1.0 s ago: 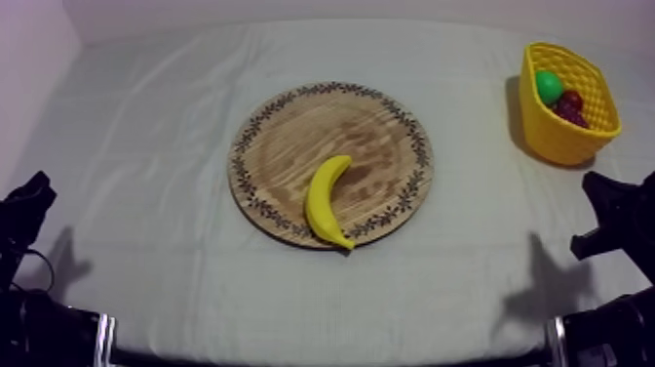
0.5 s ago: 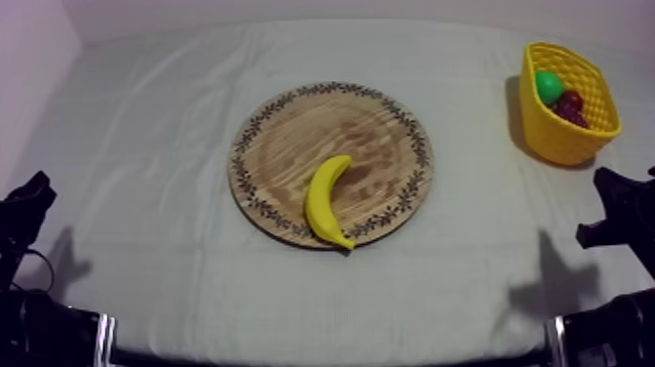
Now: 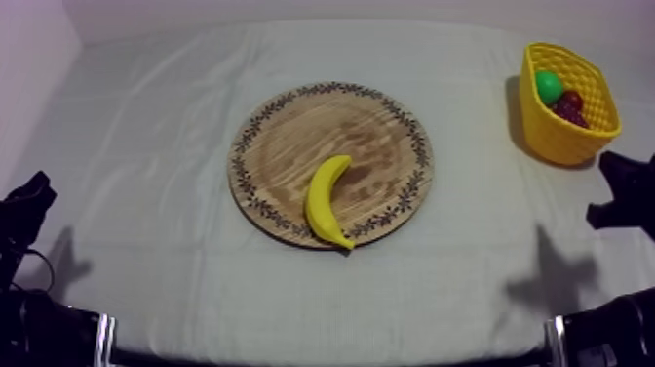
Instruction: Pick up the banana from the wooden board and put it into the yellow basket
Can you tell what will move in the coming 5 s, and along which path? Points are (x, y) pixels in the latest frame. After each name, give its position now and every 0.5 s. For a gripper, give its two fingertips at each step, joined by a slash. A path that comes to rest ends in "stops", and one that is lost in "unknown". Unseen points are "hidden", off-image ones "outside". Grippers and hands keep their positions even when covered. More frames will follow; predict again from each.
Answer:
yellow banana: (325, 202) (325, 202) (325, 202) (325, 202) (325, 202) (325, 202) (325, 202) (327, 202) (340, 187) (384, 129) (457, 115)
robot's right gripper: (611, 170)/(612, 170) (644, 68)/(644, 68) outside (457, 34)/(459, 34) (376, 105)/(401, 95) (327, 147)/(397, 120) (319, 197)/(377, 170) (317, 205)/(366, 182) (328, 189)/(355, 176) (376, 95)/(407, 86) (493, 14)/(521, 17)

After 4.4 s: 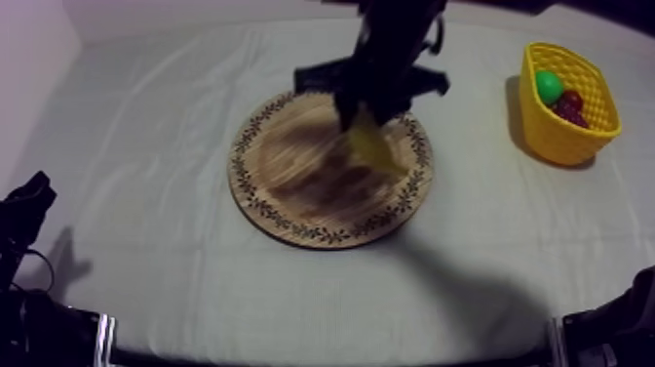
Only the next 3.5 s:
yellow banana: (369, 132) (442, 118) (515, 103) (558, 97) (554, 103) stops
robot's right gripper: (359, 123)/(389, 112) (472, 17)/(502, 19) (551, 32)/(577, 39) (566, 27)/(606, 40) outside (650, 5)/outside (645, 99)/(645, 99) (608, 184)/(609, 184)

